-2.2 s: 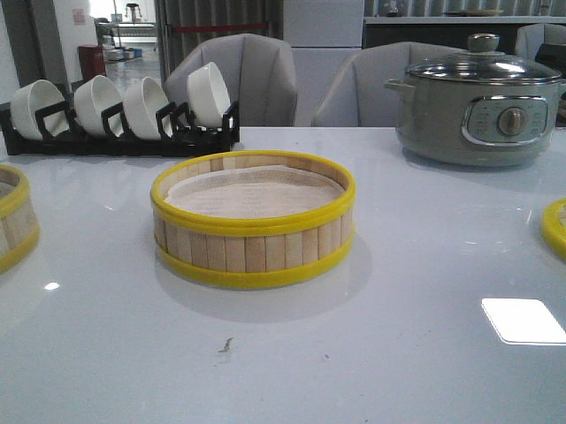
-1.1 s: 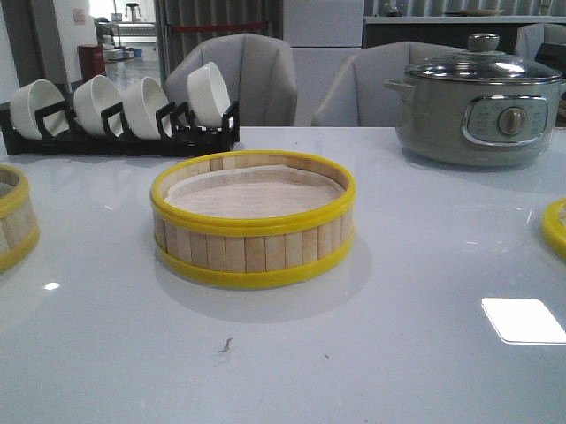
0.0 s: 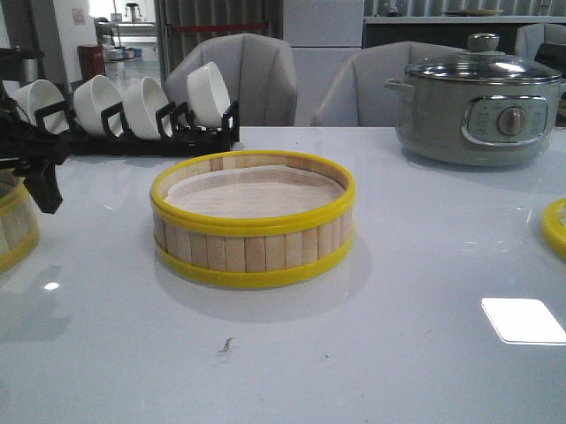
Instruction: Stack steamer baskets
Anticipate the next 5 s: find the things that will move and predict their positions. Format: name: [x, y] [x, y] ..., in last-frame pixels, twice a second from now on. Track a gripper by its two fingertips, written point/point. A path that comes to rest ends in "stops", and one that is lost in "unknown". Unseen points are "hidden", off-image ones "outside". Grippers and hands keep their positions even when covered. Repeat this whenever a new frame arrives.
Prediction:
bamboo steamer basket with yellow rims: [12, 217] [18, 218] [35, 191] [153, 133] [231, 154] [245, 162] [248, 161] [248, 165] stops
left gripper: [51, 212]/[2, 203] [65, 208]/[32, 200] [104, 188]/[83, 182] [259, 133]/[237, 126] [337, 141]/[315, 133] [352, 156]/[331, 147] [357, 157]/[335, 146] [380, 142]/[333, 134] outside outside outside

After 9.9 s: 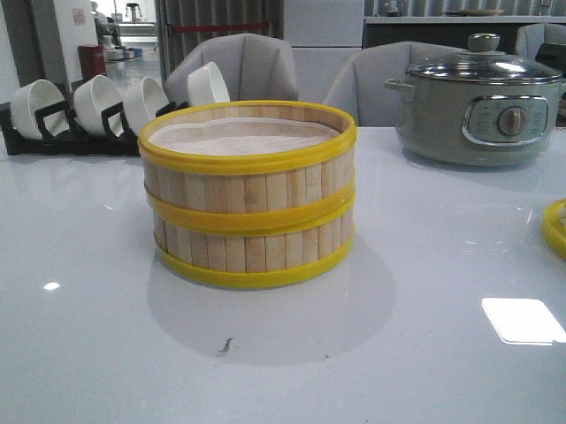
woven steamer lid with yellow rim: [556, 228] [556, 228] [556, 227] [550, 206] [510, 96] [350, 58] [261, 94] [249, 115] [249, 125] stops
right gripper: outside outside outside outside [542, 82]/[564, 79] [275, 34]/[301, 31] [250, 56]/[276, 51] [237, 78]/[263, 74] [236, 88]/[262, 83] [233, 87]/[263, 82] [230, 87]/[265, 80]

